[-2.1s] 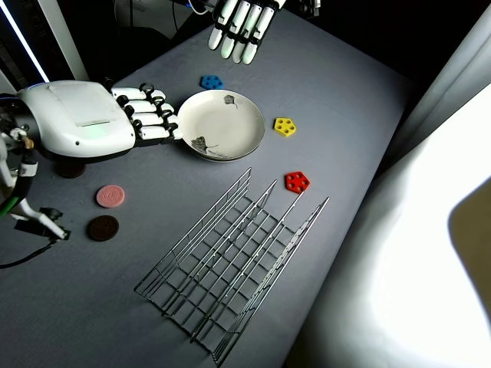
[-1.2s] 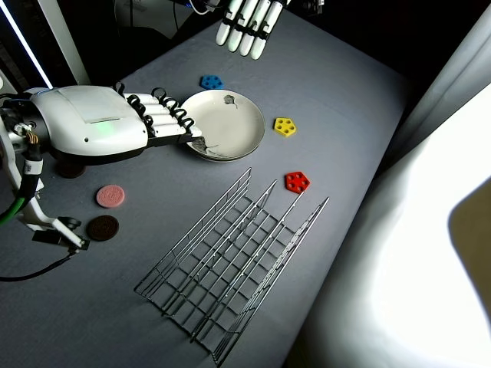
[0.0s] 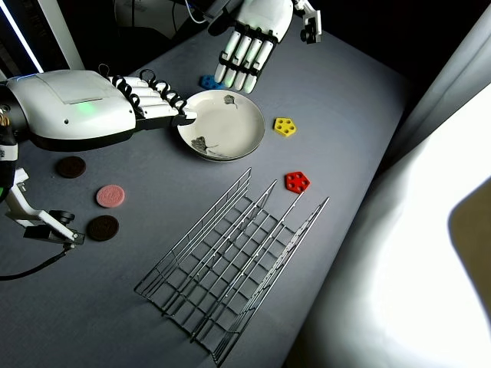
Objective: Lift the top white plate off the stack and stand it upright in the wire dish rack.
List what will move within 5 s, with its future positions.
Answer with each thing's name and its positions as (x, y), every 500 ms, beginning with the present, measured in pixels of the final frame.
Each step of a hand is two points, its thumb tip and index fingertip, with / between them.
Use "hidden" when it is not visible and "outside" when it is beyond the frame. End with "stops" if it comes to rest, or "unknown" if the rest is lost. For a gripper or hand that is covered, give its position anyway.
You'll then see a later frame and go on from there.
left robot hand: (134, 113)/(167, 87) (134, 114)/(168, 89) (135, 115)/(169, 91) (137, 119)/(171, 94) (136, 117)/(170, 91) (135, 117)/(169, 91) (137, 120)/(172, 95) (138, 117)/(175, 87) (139, 117)/(178, 87) (136, 115)/(175, 83) (135, 114)/(174, 81)
right robot hand: (212, 32)/(218, 81) (215, 39)/(218, 87) (217, 46)/(219, 94) (220, 53)/(220, 101) (223, 57)/(223, 106) (223, 60)/(223, 109) (222, 61)/(221, 110) (206, 61)/(201, 111) (200, 65)/(195, 112) (214, 62)/(212, 112) (223, 59)/(222, 110)

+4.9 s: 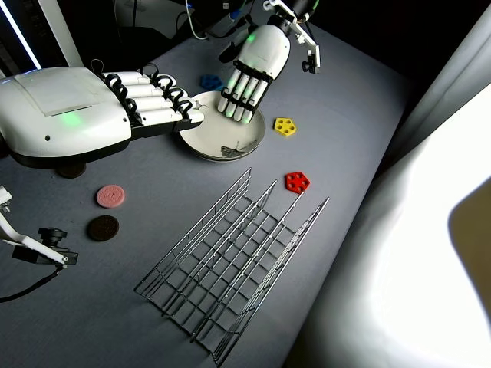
white plate with flower print: (222, 124) (222, 124) (213, 126) (205, 128) (204, 129) (203, 130) stops
left robot hand: (135, 114)/(174, 81) (134, 114)/(173, 81) (135, 115)/(173, 83) (135, 115)/(172, 84) (145, 119)/(181, 86) (154, 124)/(188, 89) (158, 133)/(191, 91) (162, 142)/(195, 105) (166, 145)/(199, 113) (172, 142)/(196, 116) (178, 139)/(192, 122)
right robot hand: (222, 60)/(221, 110) (227, 58)/(227, 109) (213, 64)/(212, 112) (199, 69)/(197, 116) (197, 71)/(198, 119) (195, 73)/(198, 122) stops

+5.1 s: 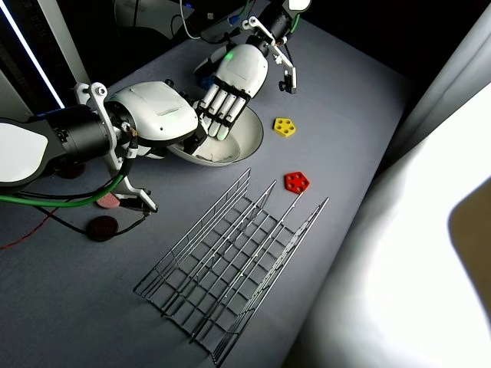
white plate with flower print: (200, 133) (199, 125) (199, 115) (201, 102) (203, 92) (206, 88) (216, 89) (227, 89) (243, 96) (260, 103) (270, 117)
left robot hand: (179, 139)/(192, 123) (179, 126)/(195, 110) (180, 112)/(198, 97) (183, 99)/(204, 81) (187, 90)/(209, 73) (190, 88)/(213, 71) (199, 88)/(224, 71) (207, 91)/(236, 74) (221, 100)/(255, 81) (234, 109)/(275, 89) (240, 125)/(285, 104)
right robot hand: (197, 75)/(200, 123) (207, 74)/(214, 124) (218, 72)/(229, 124) (232, 68)/(247, 118) (254, 66)/(270, 111) (267, 67)/(280, 108) (272, 66)/(285, 106) (272, 66)/(285, 105) (272, 64)/(285, 104) stops

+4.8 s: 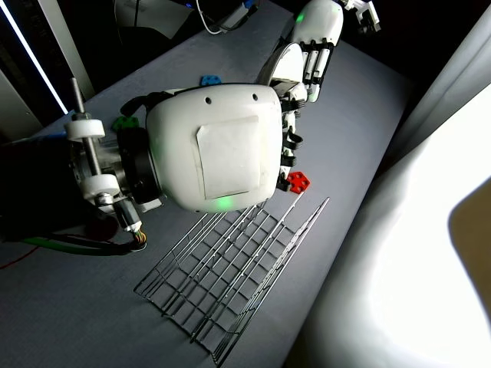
white plate with flower print: (267, 110) (274, 127) (275, 133) (270, 149) (267, 163) (270, 180) (261, 209) (251, 231) (243, 239) (240, 245) (236, 250)
left robot hand: (239, 118)/(282, 97) (242, 134)/(288, 114) (240, 139)/(292, 125) (237, 148)/(288, 142) (236, 156)/(286, 156) (241, 171)/(295, 173) (228, 195)/(280, 208) (220, 220)/(272, 235) (213, 228)/(261, 244) (208, 235)/(253, 250) (204, 242)/(246, 256)

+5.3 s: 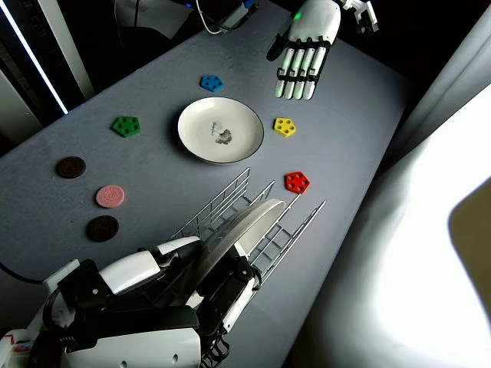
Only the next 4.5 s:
left robot hand: (202, 246)/(242, 260) (203, 238)/(255, 258) (205, 230)/(268, 256) (206, 220)/(281, 252) (204, 203)/(292, 246) (194, 185)/(294, 217) (182, 167)/(294, 183) (175, 146)/(291, 135) (176, 129)/(270, 102) (178, 121)/(240, 91)
right robot hand: (269, 59)/(278, 96) (268, 58)/(277, 94) (268, 57)/(276, 93) (266, 56)/(275, 91) (262, 56)/(273, 87) (260, 56)/(271, 86) (258, 55)/(269, 86) (258, 56)/(270, 86) stops

